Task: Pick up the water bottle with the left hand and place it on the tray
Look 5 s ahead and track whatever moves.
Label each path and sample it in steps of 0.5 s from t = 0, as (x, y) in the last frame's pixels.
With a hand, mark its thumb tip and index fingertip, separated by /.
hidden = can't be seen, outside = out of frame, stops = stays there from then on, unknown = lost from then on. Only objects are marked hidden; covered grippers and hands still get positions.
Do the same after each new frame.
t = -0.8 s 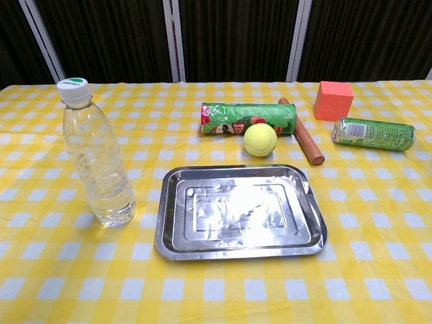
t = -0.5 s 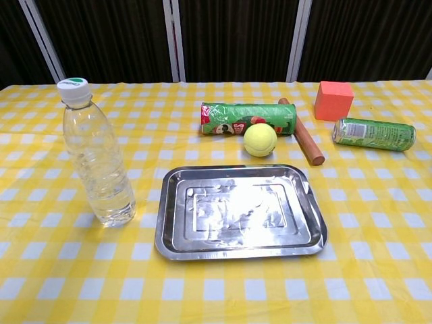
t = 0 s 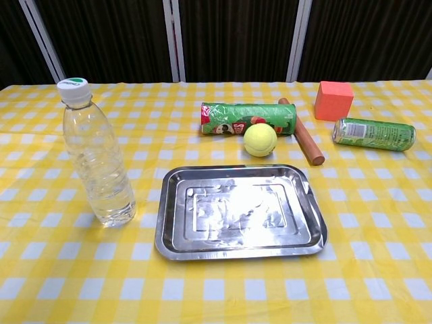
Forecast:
clear plastic water bottle: (97, 158) (97, 158) (97, 158) (102, 156) (120, 127) (158, 52) (139, 35) (98, 77) (108, 68) (116, 11) (70, 67)
left robot hand: outside outside (72, 194)/(86, 136) (111, 191)/(120, 154) (146, 167)/(153, 141) (186, 86)/(194, 62) (167, 74)/(180, 49) (126, 122)/(142, 99) (133, 108)/(154, 88) (137, 19)/(151, 15) (95, 101)/(111, 86)

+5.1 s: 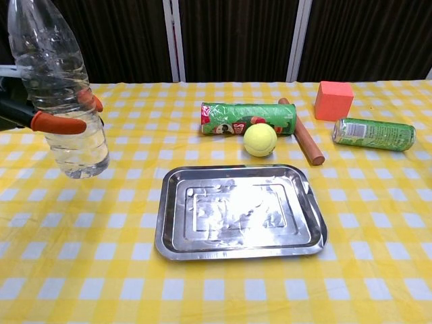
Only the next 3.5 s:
clear plastic water bottle: (57, 84) (193, 80) (209, 89) (0, 84) (150, 111) (233, 127) (238, 149) (238, 157)
left robot hand: (84, 126)/(101, 107) (217, 125)/(225, 99) (231, 144)/(238, 116) (11, 113)/(28, 88) (172, 160)/(180, 134) (247, 172)/(245, 144) (254, 188)/(253, 158) (246, 207)/(249, 157)

